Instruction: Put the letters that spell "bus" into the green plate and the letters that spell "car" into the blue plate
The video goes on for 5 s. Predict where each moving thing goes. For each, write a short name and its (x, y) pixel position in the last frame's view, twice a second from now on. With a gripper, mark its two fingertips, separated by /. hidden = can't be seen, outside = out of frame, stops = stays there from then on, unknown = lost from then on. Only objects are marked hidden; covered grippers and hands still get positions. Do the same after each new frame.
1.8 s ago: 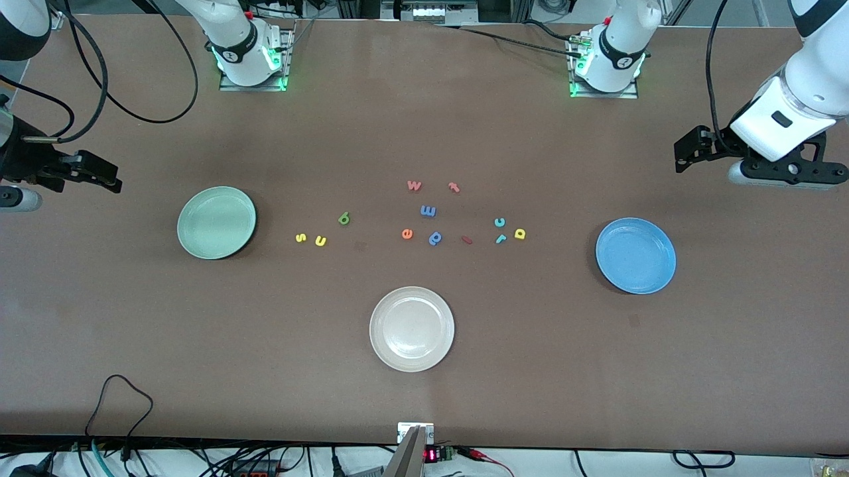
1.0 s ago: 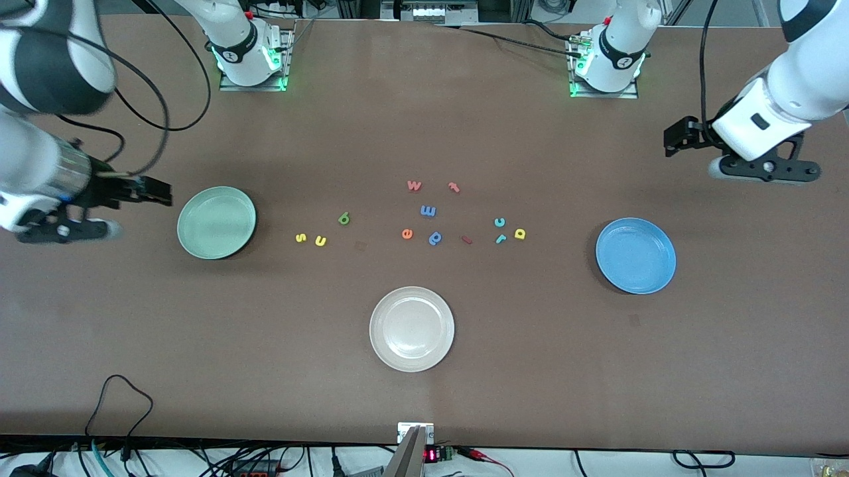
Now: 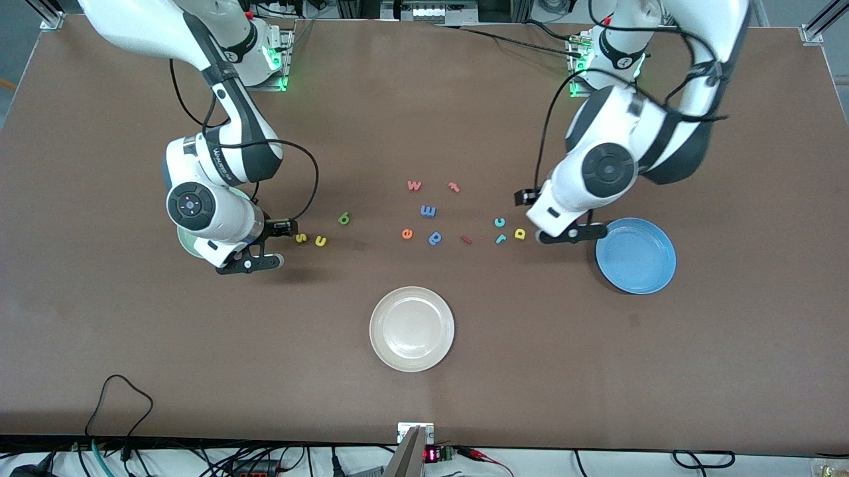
teal letter c: (500, 223) hidden hidden hidden hidden hidden hidden hidden hidden (612, 257) (612, 257)
robot's left gripper: (527, 200)/(567, 196) (491, 208)/(516, 208) (486, 213)/(509, 215) (487, 219)/(509, 220) (488, 222)/(504, 223) (507, 217)/(517, 217) (595, 239)/(607, 239) (608, 255)/(620, 255) (606, 255)/(636, 255) (532, 228)/(565, 237) (510, 226)/(534, 235)
robot's right gripper: (258, 237)/(289, 233) (274, 240)/(293, 238) (284, 243)/(302, 240) (289, 242)/(308, 239) (289, 243)/(308, 239) (290, 243)/(308, 240) (292, 244)/(309, 240) (296, 244)/(305, 242) (284, 247)/(294, 245) (213, 236)/(223, 235) (208, 232)/(230, 229)

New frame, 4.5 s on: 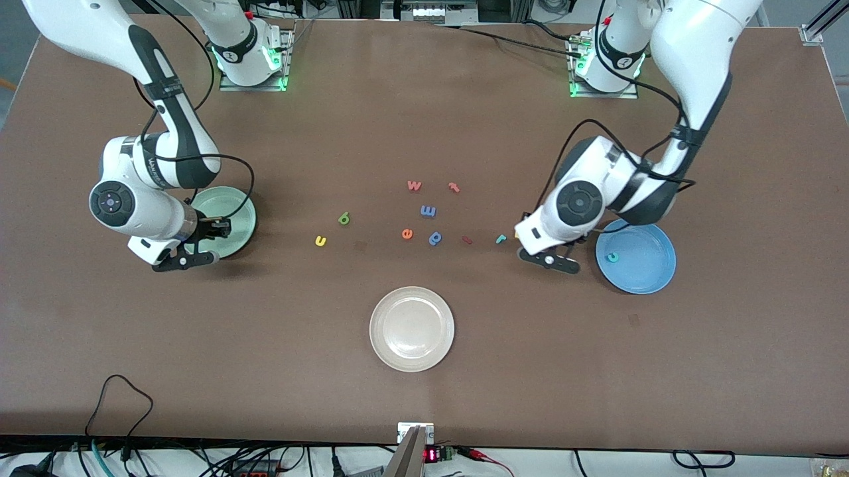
yellow letter a: (520, 235) hidden hidden hidden hidden hidden hidden hidden (631, 248) stops
robot's left gripper: (531, 228)/(564, 237) (510, 226)/(534, 235) (505, 227)/(528, 236) (512, 232)/(524, 236) (542, 230)/(552, 233) (642, 245)/(653, 249) (628, 247)/(638, 251) (617, 240)/(649, 254) (550, 233)/(581, 254) (500, 238)/(518, 251) (491, 229)/(507, 242)
robot's right gripper: (213, 236)/(223, 234) (208, 232)/(230, 229) (220, 239)/(250, 236) (271, 236)/(296, 237) (296, 236)/(316, 239) (308, 240)/(328, 243) (309, 240)/(329, 243) (312, 241)/(329, 243) (316, 242)/(325, 244) (309, 248)/(318, 249) (228, 238)/(237, 238)

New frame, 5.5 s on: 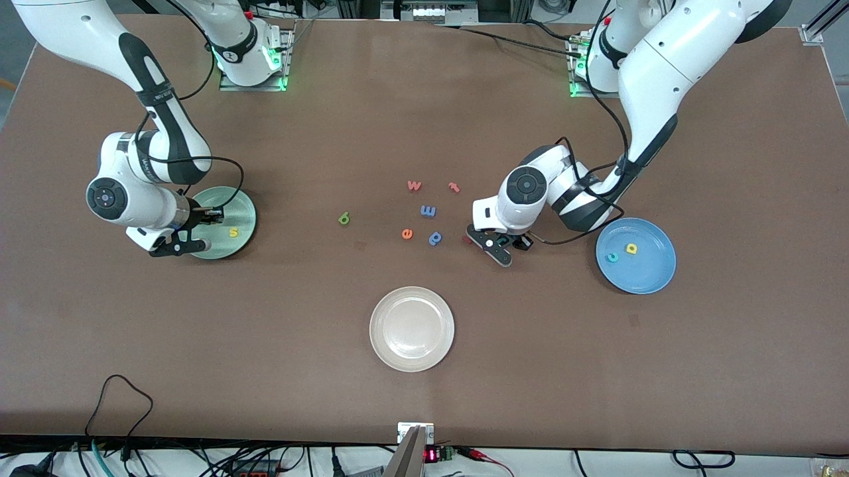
green letter b: (344, 219) (344, 219) (344, 219) (344, 219) hidden hidden hidden hidden hidden hidden (241, 221)
robot's left gripper: (500, 236)/(508, 242) (508, 240)/(513, 244) (587, 247)/(594, 251) (639, 262)/(647, 267) (639, 252)/(672, 269) (670, 217)/(716, 236) (694, 202)/(746, 220) (695, 205)/(748, 216) (702, 174)/(754, 181) (698, 174)/(749, 181) (680, 167)/(734, 177)
robot's right gripper: (208, 222)/(218, 220) (200, 229)/(230, 224) (266, 229)/(287, 227) (306, 217)/(325, 216) (325, 222)/(344, 222) (332, 223)/(350, 222) (335, 221)/(353, 220) (338, 222)/(349, 221) (319, 229)/(330, 229) (218, 231)/(230, 230) (222, 228)/(233, 227)

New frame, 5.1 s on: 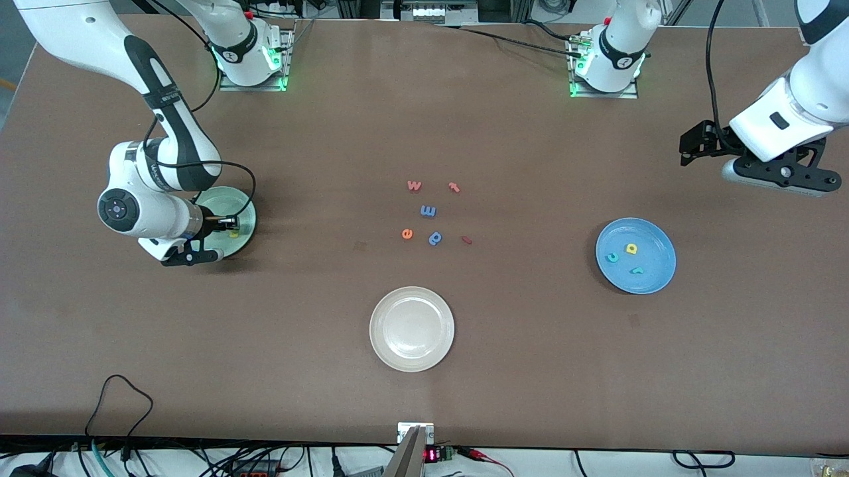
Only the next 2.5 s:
robot's right gripper: (219, 229)/(234, 227) (173, 238)/(212, 234) (73, 185)/(127, 184) (47, 154)/(106, 153) (48, 154)/(106, 154) (70, 159)/(123, 157)

